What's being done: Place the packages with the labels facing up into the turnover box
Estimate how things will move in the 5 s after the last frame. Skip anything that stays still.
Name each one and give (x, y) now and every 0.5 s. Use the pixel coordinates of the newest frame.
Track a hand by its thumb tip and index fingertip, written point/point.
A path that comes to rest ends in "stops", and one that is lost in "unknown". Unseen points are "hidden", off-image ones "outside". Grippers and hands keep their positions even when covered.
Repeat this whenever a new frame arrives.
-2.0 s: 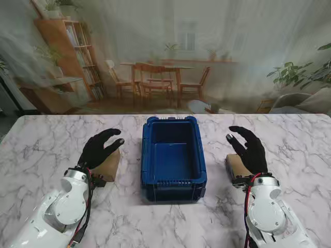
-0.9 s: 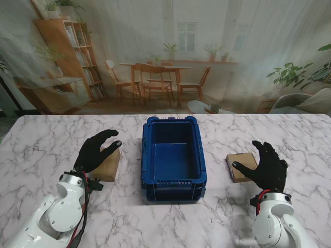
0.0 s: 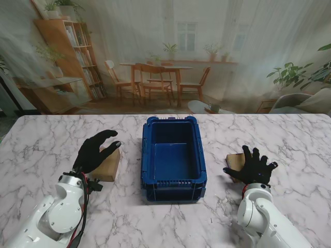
small cardboard package with white label: (242, 167) (242, 167) (242, 167) (240, 162) (236, 151) (211, 141) (185, 136) (177, 139) stops
left hand: (119, 143)/(117, 133) (120, 143)/(117, 133) (121, 143)/(118, 133) (123, 144)/(121, 133) (130, 146)/(130, 133) (146, 152)/(150, 115) (155, 153)/(162, 110) (160, 157)/(173, 121) (162, 152)/(176, 124) (162, 142)/(174, 116) (164, 141)/(177, 118)
right hand: (223, 169)/(244, 146) (225, 174)/(244, 151) (228, 176)/(244, 152) (227, 172)/(242, 147) (225, 162)/(236, 135) (202, 151)/(209, 123) (179, 147)/(182, 117) (170, 151)/(173, 121) stops

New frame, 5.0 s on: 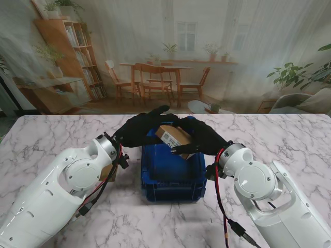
small cardboard package with white label: (176, 140) (176, 142) (178, 142) (179, 141) (179, 138) (181, 137) (183, 137) (185, 135) (185, 130) (184, 125) (177, 127)
left hand: (164, 141)/(177, 118) (164, 142)/(176, 124) (168, 146)/(175, 128) (170, 145)/(173, 128) (170, 143)/(173, 125) (172, 142)/(175, 124) (171, 139)/(174, 120) (166, 130)/(169, 110) (163, 136)/(165, 102) (169, 152)/(172, 106) (171, 149)/(175, 103)
right hand: (171, 151)/(173, 123) (171, 149)/(172, 124) (173, 137)/(175, 122) (186, 133)/(189, 109) (193, 149)/(198, 115) (189, 153)/(196, 122) (183, 151)/(193, 126) (184, 144)/(192, 127) (183, 134)/(192, 123) (180, 127)/(190, 118) (173, 130)/(184, 121)

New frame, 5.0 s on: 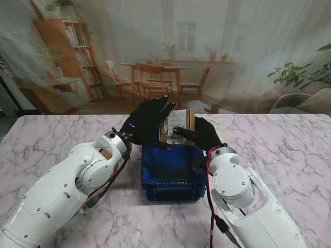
left hand: (171, 149)/(175, 103) (172, 150)/(175, 104) (172, 150)/(177, 109) (172, 151)/(179, 105) (173, 150)/(179, 108) (173, 149)/(177, 109) (170, 150)/(177, 107) (169, 150)/(176, 109) (167, 143)/(174, 110) (164, 135)/(172, 111) (171, 144)/(173, 108)

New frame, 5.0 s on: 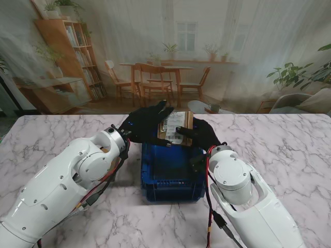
small cardboard package with white label: (175, 129) (175, 129) (175, 129) (176, 130) (173, 127) (175, 126) (177, 129) (178, 133) (175, 134) (175, 143) (174, 157)
left hand: (171, 144)/(173, 108) (171, 150)/(177, 107) (173, 150)/(180, 105) (174, 149)/(184, 107) (171, 146)/(181, 107) (173, 144)/(181, 106) (175, 146)/(184, 110) (178, 149)/(184, 116) (176, 150)/(182, 117) (176, 148)/(181, 118) (177, 145)/(181, 119)
right hand: (176, 129)/(184, 121) (176, 129)/(184, 121) (175, 129)/(183, 121) (176, 130)/(184, 122) (180, 126)/(190, 119) (199, 125)/(208, 113) (216, 130)/(226, 115) (223, 135)/(232, 121) (224, 138)/(233, 124) (223, 139)/(232, 125) (221, 139)/(231, 126)

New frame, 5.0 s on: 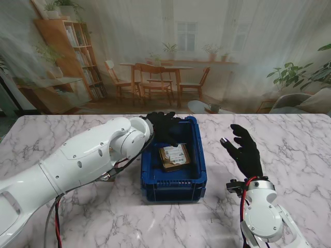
long brown cardboard package: (106, 164) (106, 164) (106, 164) (106, 164) (106, 164) (106, 164) (105, 165) (103, 166) (101, 163) (99, 144) (108, 120)
left hand: (177, 145)/(181, 119) (168, 126)/(169, 102) (134, 122)/(135, 99) (129, 138)/(128, 116) (123, 154)/(120, 133) (122, 165)/(119, 145) (121, 168)/(121, 147) (115, 172)/(122, 151) (112, 168)/(120, 149) (111, 148)/(117, 128) (122, 122)/(125, 99)
right hand: (221, 139)/(231, 126) (221, 139)/(231, 126) (222, 139)/(231, 125) (222, 139)/(231, 125) (221, 139)/(231, 125) (221, 138)/(231, 125) (222, 138)/(231, 125) (222, 138)/(232, 125) (222, 138)/(231, 125) (220, 138)/(229, 126) (214, 139)/(222, 123)

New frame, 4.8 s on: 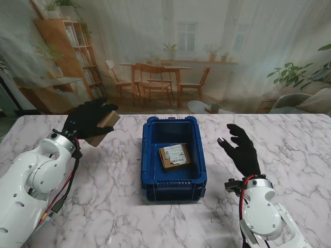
long brown cardboard package: (99, 127) (126, 107) (152, 94) (168, 103) (177, 107) (179, 109) (180, 110) (182, 111) (185, 111) (190, 111) (198, 114)
left hand: (113, 129)/(117, 107) (140, 108)/(142, 81) (165, 95)/(166, 65) (181, 104)/(183, 76) (189, 107)/(191, 80) (191, 108)/(193, 82) (192, 110)/(194, 83) (190, 110)/(192, 85) (186, 112)/(189, 83) (188, 118)/(190, 80) (175, 116)/(178, 81)
right hand: (218, 139)/(227, 126) (204, 140)/(211, 118) (189, 139)/(194, 110) (177, 136)/(183, 107) (172, 132)/(181, 110) (169, 131)/(181, 113) (171, 132)/(185, 113) (175, 133)/(189, 112) (179, 133)/(193, 112) (184, 133)/(198, 112) (193, 137)/(208, 111)

